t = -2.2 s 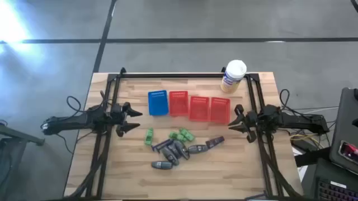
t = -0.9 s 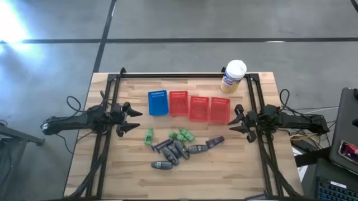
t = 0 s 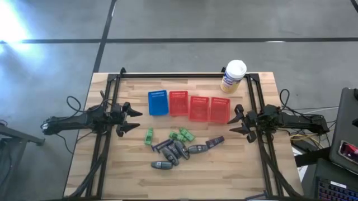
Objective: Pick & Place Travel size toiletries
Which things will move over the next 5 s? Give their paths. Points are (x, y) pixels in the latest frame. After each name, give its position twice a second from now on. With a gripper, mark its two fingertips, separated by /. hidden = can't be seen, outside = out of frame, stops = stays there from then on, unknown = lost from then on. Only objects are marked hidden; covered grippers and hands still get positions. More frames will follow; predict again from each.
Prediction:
robot's right gripper: (229, 130)/(227, 124) (230, 131)/(227, 123) (230, 130)/(227, 124) (229, 130)/(227, 125) (229, 129)/(227, 125) (229, 128)/(228, 126) (229, 128)/(228, 126) (229, 129)/(227, 125) (229, 129)/(227, 125) (229, 130)/(227, 124) (230, 115)/(227, 114)

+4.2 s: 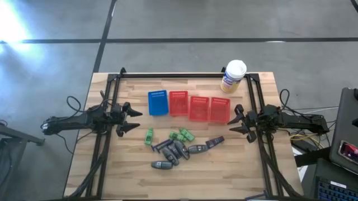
dark toiletry tube: (215, 142) (215, 142) (215, 142) (215, 142) (215, 142) (215, 141) (216, 138) (219, 121) (220, 111) stops
robot's left gripper: (142, 115)/(140, 125) (142, 115)/(140, 125) (142, 115)/(140, 125) (142, 115)/(140, 125) (142, 115)/(140, 125) (142, 115)/(140, 125) (142, 115)/(141, 125) (142, 115)/(141, 125) (142, 114)/(140, 122) (130, 92)/(125, 95) (137, 113)/(147, 115)
robot's right gripper: (229, 130)/(227, 125) (229, 124)/(228, 117) (230, 113)/(227, 113) (223, 135)/(222, 134) (229, 143)/(225, 136) (222, 145)/(219, 136) (222, 143)/(222, 139) (220, 114)/(226, 116) (216, 123)/(223, 122) (216, 127)/(224, 126) (216, 128)/(225, 125)

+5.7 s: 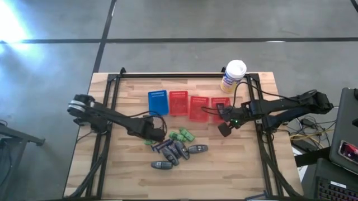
small green bottle: (149, 136) (153, 126) (156, 116) (160, 106) (161, 106) (161, 106) (161, 106) (161, 106) hidden (159, 106) (157, 106)
small green bottle: (177, 136) (177, 136) (177, 136) (177, 136) (177, 136) (177, 136) (178, 136) (176, 129) (164, 99) (162, 103) (163, 105)
robot's left gripper: (146, 131)/(157, 133) (151, 132)/(154, 133) (155, 95)/(159, 95) (158, 102)/(164, 102) (173, 126)/(172, 134) (177, 129)/(175, 137) (180, 131)/(177, 139) (177, 134)/(175, 139) (159, 99)/(164, 100) (155, 102)/(162, 101) (159, 105)/(166, 107)
robot's right gripper: (221, 131)/(229, 125) (221, 131)/(230, 125) (220, 129)/(230, 124) (220, 129)/(230, 124) (221, 131)/(230, 125) (222, 132)/(231, 126) (222, 132)/(231, 126) (216, 142)/(221, 133) (217, 155)/(217, 142) (211, 157)/(208, 144) (206, 157)/(204, 143)

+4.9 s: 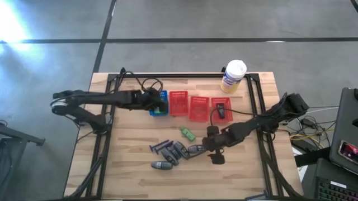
small gray bottle: (197, 149) (197, 149) (197, 147) (202, 119) (199, 111) stops
robot's left gripper: (159, 104)/(167, 105) (148, 106)/(154, 110) (139, 100)/(144, 106) (145, 104)/(146, 112) (141, 106)/(142, 113) (139, 107)/(140, 114) (140, 107)/(140, 114) (142, 105)/(142, 108) (152, 132)/(153, 136) (155, 129)/(156, 137) (157, 137)/(158, 145)
robot's right gripper: (208, 156)/(206, 143) (200, 158)/(198, 144) (199, 153)/(198, 146) (201, 130)/(205, 126) (195, 112)/(202, 112) (197, 115)/(205, 110) (197, 129)/(202, 121) (198, 132)/(202, 124) (200, 133)/(204, 124) (202, 133)/(206, 125) (204, 135)/(206, 126)

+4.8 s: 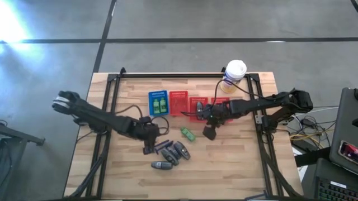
blue disposable razor: (159, 145) (159, 145) (159, 145) (162, 137) (172, 112) (180, 102) (178, 104) stops
blue disposable razor: (163, 147) (163, 147) (163, 147) (163, 147) (163, 147) (163, 147) (163, 147) (163, 147) (163, 147) (166, 135) (172, 115)
robot's left gripper: (156, 134)/(157, 142) (157, 140)/(157, 147) (159, 143)/(159, 148) (159, 140)/(159, 141) (176, 97)/(177, 97) (178, 99)/(181, 99) (168, 125)/(169, 130) (159, 144)/(161, 151) (158, 143)/(160, 152) (161, 146)/(163, 152) (167, 127)/(168, 127)
robot's right gripper: (203, 133)/(206, 125) (203, 134)/(206, 125) (203, 135)/(206, 124) (204, 133)/(206, 124) (207, 117)/(213, 110) (208, 117)/(215, 109) (209, 120)/(216, 110) (211, 124)/(216, 115) (207, 136)/(212, 126) (207, 133)/(213, 124) (209, 128)/(216, 120)

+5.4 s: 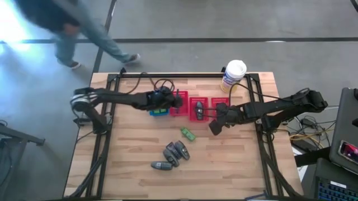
blue disposable razor: (177, 99) (182, 104) stops
small gray bottle: (162, 165) (162, 165) (162, 165) (162, 165) (162, 165) (162, 165) (162, 165) (162, 165) (163, 158) (166, 147) (174, 138)
robot's left gripper: (177, 100)/(178, 100) (172, 101)/(178, 102) (164, 145)/(164, 152) (154, 159)/(153, 167) (159, 160)/(156, 171) (162, 159)/(160, 172) (163, 159)/(161, 172) (163, 161)/(162, 173) (163, 162)/(162, 170) (167, 141)/(168, 149) (179, 133)/(180, 141)
robot's right gripper: (211, 124)/(219, 118) (212, 127)/(221, 119) (206, 141)/(212, 132) (197, 146)/(203, 137) (199, 147)/(206, 136) (207, 147)/(212, 135) (219, 139)/(226, 129) (220, 141)/(227, 130) (209, 147)/(215, 138) (197, 145)/(204, 141) (187, 139)/(194, 136)

